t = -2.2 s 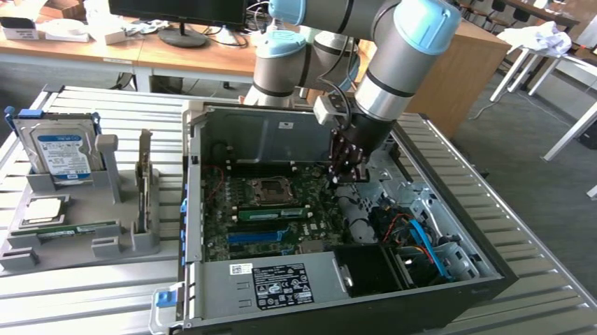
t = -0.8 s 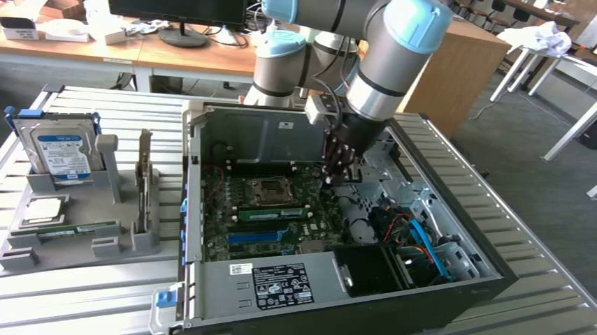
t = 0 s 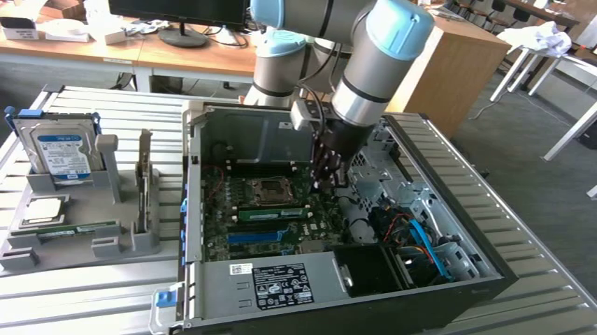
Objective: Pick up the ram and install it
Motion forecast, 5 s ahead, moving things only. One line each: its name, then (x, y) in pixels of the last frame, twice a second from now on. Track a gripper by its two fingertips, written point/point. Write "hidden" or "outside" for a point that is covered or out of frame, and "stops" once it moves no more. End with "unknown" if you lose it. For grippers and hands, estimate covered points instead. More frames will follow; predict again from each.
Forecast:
gripper: (312, 192)/(312, 192) (311, 196)/(311, 196) (310, 199)/(310, 199) (309, 202)/(309, 202) (307, 207)/(307, 207) (305, 210)/(305, 210) (305, 210)/(305, 210) (305, 211)/(305, 211) (305, 212)/(305, 212) (306, 209)/(306, 209) (301, 207)/(301, 207)

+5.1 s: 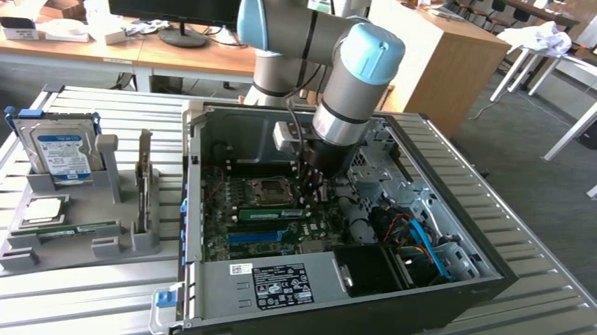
gripper: (299, 207)/(299, 208) (287, 208)/(287, 208) (275, 208)/(275, 208) (263, 209)/(263, 209) (252, 211)/(252, 211) (250, 213)/(250, 213) (249, 214)/(249, 214) (250, 211)/(250, 212) (259, 210)/(259, 210) (270, 210)/(270, 210) (280, 209)/(280, 209)

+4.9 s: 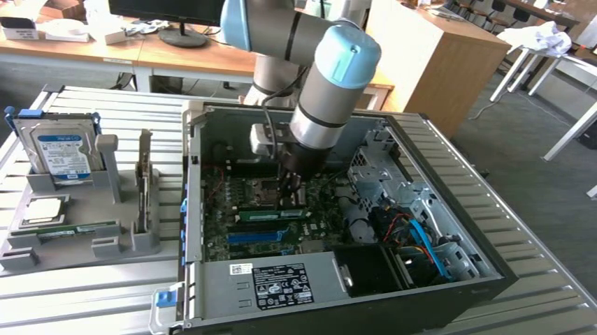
gripper: (278, 209)/(278, 209) (288, 208)/(288, 208) (293, 206)/(293, 206) (298, 203)/(298, 203) (305, 202)/(305, 202) (312, 201)/(312, 201) (318, 199)/(318, 200) (319, 196)/(319, 197) (321, 191)/(321, 191) stops

